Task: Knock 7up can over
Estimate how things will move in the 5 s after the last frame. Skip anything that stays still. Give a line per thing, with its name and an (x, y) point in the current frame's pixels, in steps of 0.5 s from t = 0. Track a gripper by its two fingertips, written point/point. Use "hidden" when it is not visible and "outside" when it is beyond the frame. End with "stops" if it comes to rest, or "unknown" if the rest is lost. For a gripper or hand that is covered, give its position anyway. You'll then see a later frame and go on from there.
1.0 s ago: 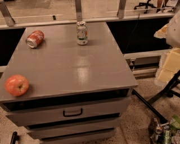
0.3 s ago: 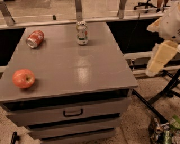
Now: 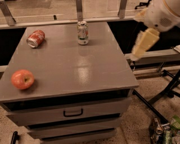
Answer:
white and green 7up can: (82, 33) (82, 33) (82, 33) (82, 33) (82, 33) (82, 33) (82, 33) (83, 33) (84, 32) (85, 25) (84, 24)
red apple: (23, 79) (20, 83) (17, 85) (21, 81) (20, 81) (18, 83) (18, 83) (20, 83) stops
robot gripper with yellow fingers: (134, 58)/(135, 19) (110, 37)/(116, 5) (91, 27)/(103, 4) (83, 28)/(97, 7) (79, 31)/(93, 12) (78, 35)/(89, 19) (77, 37)/(84, 25) (78, 35)/(80, 29) (80, 34)/(82, 28) (81, 29)/(82, 22) (82, 31)/(81, 22)

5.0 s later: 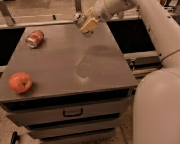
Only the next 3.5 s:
white and green 7up can: (84, 24) (84, 36) (87, 47) (88, 52) (86, 49) (82, 47) (77, 44) (75, 42)
robot gripper with yellow fingers: (82, 31)/(81, 22) (84, 42)/(81, 33) (87, 53)/(84, 44) (89, 61)/(86, 46) (92, 64)/(85, 37) (93, 63)/(85, 36) (94, 61)/(86, 36) (94, 60)/(86, 35)

